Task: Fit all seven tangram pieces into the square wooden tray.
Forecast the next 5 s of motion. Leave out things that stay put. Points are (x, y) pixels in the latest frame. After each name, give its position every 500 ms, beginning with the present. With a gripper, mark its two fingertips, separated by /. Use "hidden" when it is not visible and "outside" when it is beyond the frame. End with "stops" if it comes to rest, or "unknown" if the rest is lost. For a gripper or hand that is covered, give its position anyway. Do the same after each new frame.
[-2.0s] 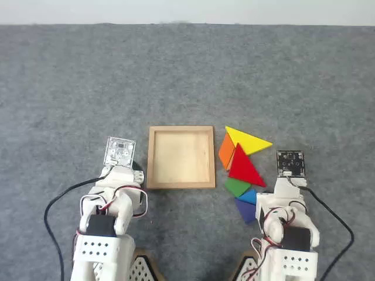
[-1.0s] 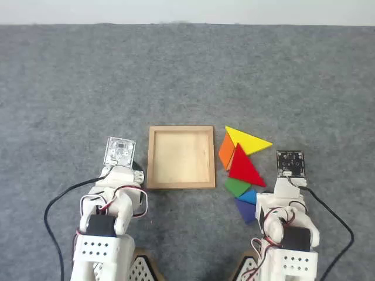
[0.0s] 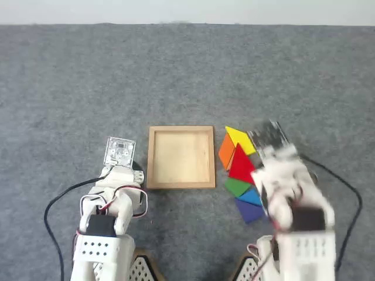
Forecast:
large red triangle: (244, 168) (244, 168) (244, 168) (244, 168) hidden (230, 153) hidden hidden (224, 150) (213, 152) (194, 155)
large yellow triangle: (247, 142) hidden hidden hidden (247, 142) hidden (247, 142) (244, 144) (238, 148) hidden hidden
orange parallelogram: (227, 151) (227, 151) hidden hidden hidden hidden (227, 151) (223, 153) (218, 156) hidden hidden
small tan triangle: (234, 162) (234, 162) hidden hidden hidden hidden (234, 162) (232, 165) (228, 171) hidden hidden
green square: (237, 186) (237, 186) (237, 186) (237, 186) (236, 189) (236, 193) stops
right gripper: (270, 169)/(277, 166) (241, 153)/(249, 150) (233, 165)/(251, 155) (235, 169)/(252, 159) (235, 166)/(250, 157) (236, 160)/(250, 153) (239, 147)/(253, 141) (238, 140)/(252, 135) (234, 139)/(248, 134) (220, 144)/(234, 139) (200, 154)/(213, 146)

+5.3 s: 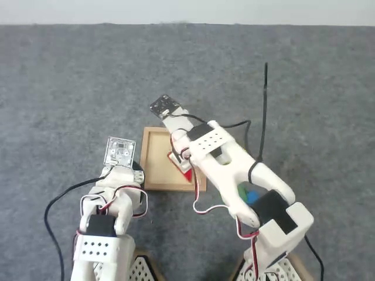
square wooden tray: (174, 159) (174, 159) (183, 156) (187, 156) (198, 157) stops
large red triangle: (183, 157) (169, 158) (176, 156) (180, 155) (192, 156) (195, 156) (195, 156) (209, 156) (216, 156) stops
large yellow triangle: hidden (234, 150) hidden hidden hidden (260, 152) (260, 152) hidden hidden (260, 152) (260, 152)
small tan triangle: hidden hidden (230, 180) (232, 180) (243, 181) hidden (247, 181) stops
right gripper: (188, 160)/(200, 150) (174, 164)/(186, 154) (197, 152)/(209, 145) (206, 149)/(218, 142) (218, 149)/(229, 142) (201, 147)/(212, 139) (191, 154)/(202, 146) (205, 151)/(217, 143) (222, 144)/(234, 136) (241, 139)/(256, 131) (249, 154)/(267, 141)

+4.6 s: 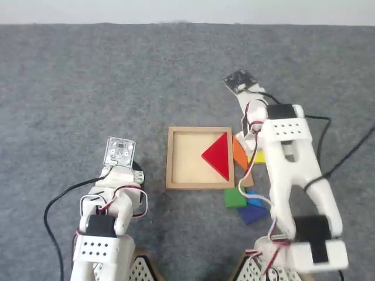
large yellow triangle: (260, 152) (260, 152) hidden hidden hidden (258, 144) (260, 140) (266, 134) (270, 132) stops
orange parallelogram: (240, 153) (240, 153) (241, 153) (240, 154) (240, 155) (235, 146) (233, 140) stops
right gripper: (246, 139)/(262, 130) (250, 158)/(268, 144) (248, 159)/(268, 145) (246, 158)/(268, 145) (245, 157)/(267, 145) (245, 151)/(267, 140) (249, 142)/(272, 137) (255, 137)/(279, 133) (255, 135)/(279, 128) (249, 138)/(275, 126) (249, 137)/(276, 128)

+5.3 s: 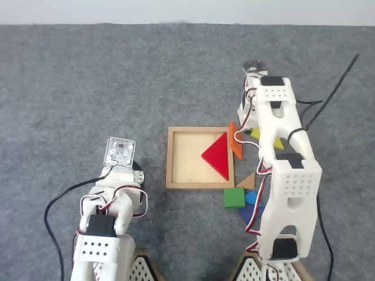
right gripper: (248, 134)/(276, 129) (248, 135)/(276, 131) (251, 141)/(280, 133) (253, 148)/(282, 136) (254, 150)/(282, 138) (254, 149)/(283, 138) (251, 146)/(280, 133) (248, 140)/(276, 126) (251, 143)/(277, 129) (253, 149)/(279, 134) (258, 144)/(277, 133)

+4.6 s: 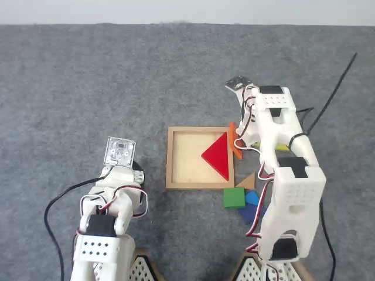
large yellow triangle: (272, 140) (271, 139) hidden hidden hidden hidden hidden (193, 142) (193, 142) (195, 141) (197, 139)
right gripper: (253, 148)/(279, 133) (259, 143)/(276, 132) (239, 145)/(254, 132) (219, 146)/(231, 133) (199, 148)/(209, 133) (197, 150)/(203, 134) (196, 151)/(200, 133) (199, 144)/(207, 128) (201, 149)/(213, 135) (200, 153)/(213, 141) (199, 150)/(212, 139)

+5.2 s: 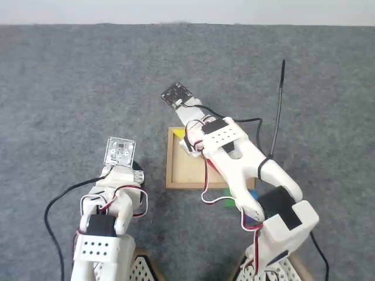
large yellow triangle: (198, 139) (198, 139) (198, 139) (198, 139) (198, 139) (195, 146) (197, 145) (199, 143) (201, 141) stops
green square: (234, 197) (234, 197) (234, 197) (234, 197) (234, 197) (228, 202) stops
right gripper: (198, 149)/(212, 138) (205, 140)/(219, 129) (199, 146)/(212, 135) (204, 144)/(219, 133) (192, 130)/(206, 121) (189, 138)/(204, 128) (189, 151)/(202, 140) (189, 164)/(201, 152) (197, 160)/(210, 148) (217, 142)/(232, 133) (229, 137)/(245, 129)

